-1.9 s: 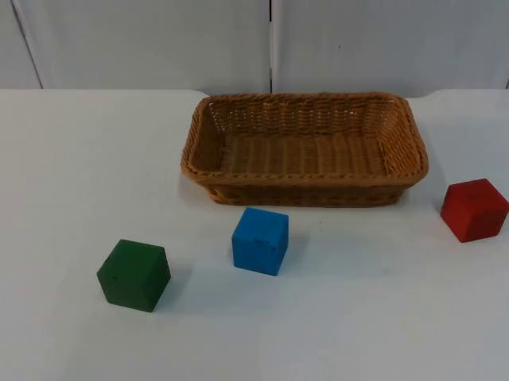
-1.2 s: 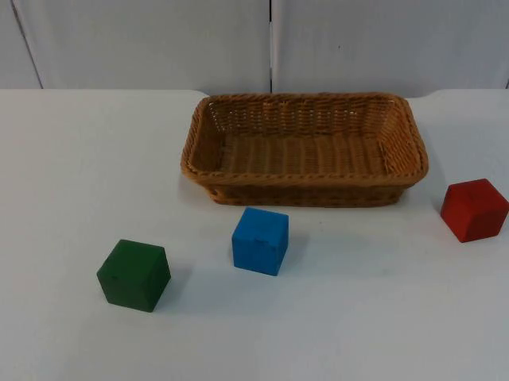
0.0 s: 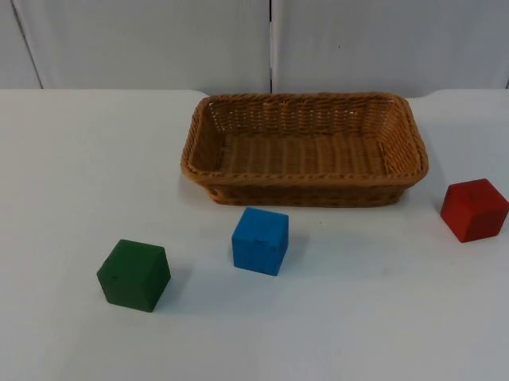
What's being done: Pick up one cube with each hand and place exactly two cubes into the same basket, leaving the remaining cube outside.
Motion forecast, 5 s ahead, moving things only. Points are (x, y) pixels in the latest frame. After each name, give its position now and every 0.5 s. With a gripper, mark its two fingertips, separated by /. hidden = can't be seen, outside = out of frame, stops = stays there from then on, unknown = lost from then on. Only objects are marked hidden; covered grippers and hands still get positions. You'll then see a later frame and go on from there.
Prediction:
robot's left gripper: outside outside outside outside outside outside outside outside outside outside (117, 38)/(204, 29)

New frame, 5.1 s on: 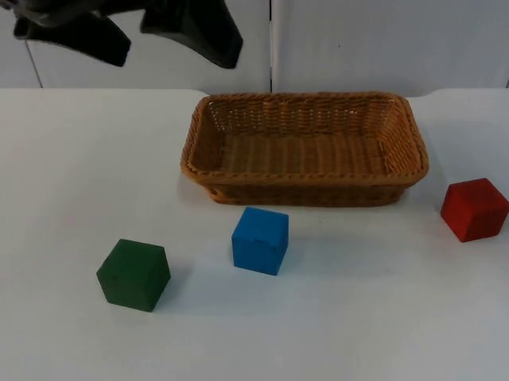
blue cube: (260, 241) (260, 241) (260, 241) (260, 241) (260, 241) (260, 241) (260, 241) (254, 241) (249, 221) (244, 188) (239, 108)
red cube: (475, 210) (475, 210) (475, 210) (475, 210) (475, 210) (475, 210) (475, 210) (480, 208) (492, 178) (507, 127) hidden
robot's left gripper: (134, 50)/(221, 47) (199, 110)/(285, 122) (207, 174)/(284, 188) (221, 193)/(294, 205) (229, 217)/(297, 230) (228, 236)/(294, 251) (229, 240)/(294, 256) (238, 243)/(285, 254) (234, 255)/(271, 265) (233, 194)/(274, 200) (230, 114)/(275, 117)
robot's right gripper: outside outside outside (489, 177)/outside (467, 200)/outside (450, 221)/(501, 203) (447, 222)/(494, 206) (455, 222)/(485, 212) (469, 202)/(500, 191) (506, 141)/outside outside

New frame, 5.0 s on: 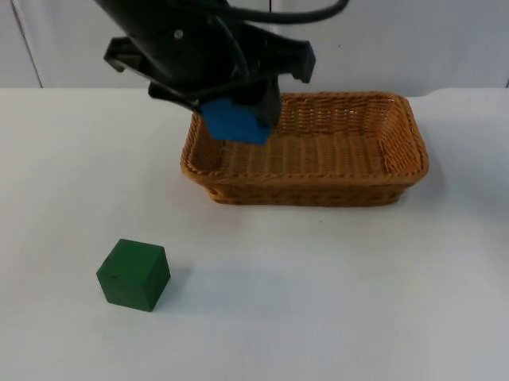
blue cube: (239, 108) (239, 107) (237, 101) (220, 72) (249, 103) (240, 127) (236, 140) (237, 147) (240, 151) stops
red cube: hidden hidden (507, 40) (491, 66) (437, 64) (394, 89) (381, 105) (376, 118) (375, 124) (362, 130) (353, 134)
robot's left gripper: (230, 114)/(275, 117) (228, 110)/(274, 113) (228, 104)/(274, 109) (209, 73)/(251, 78) (240, 103)/(276, 113) (239, 129)/(270, 142) (227, 125)/(256, 138) (227, 141)/(256, 154) (227, 146)/(255, 159) (220, 140)/(263, 161) (218, 85)/(266, 105)
robot's right gripper: outside outside outside (466, 78)/(501, 70) (415, 71)/(447, 66) (365, 96)/(393, 93) (352, 111)/(379, 109) (348, 129)/(375, 127) (347, 129)/(374, 127) (345, 129)/(375, 126) (341, 73)/(382, 72)

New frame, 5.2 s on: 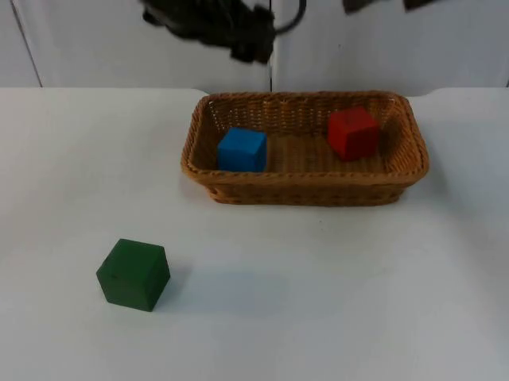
robot's left gripper: (214, 31)/(265, 51) outside outside outside outside outside outside outside outside outside outside
robot's right gripper: (352, 6)/(396, 6) outside outside outside outside outside outside outside outside outside outside

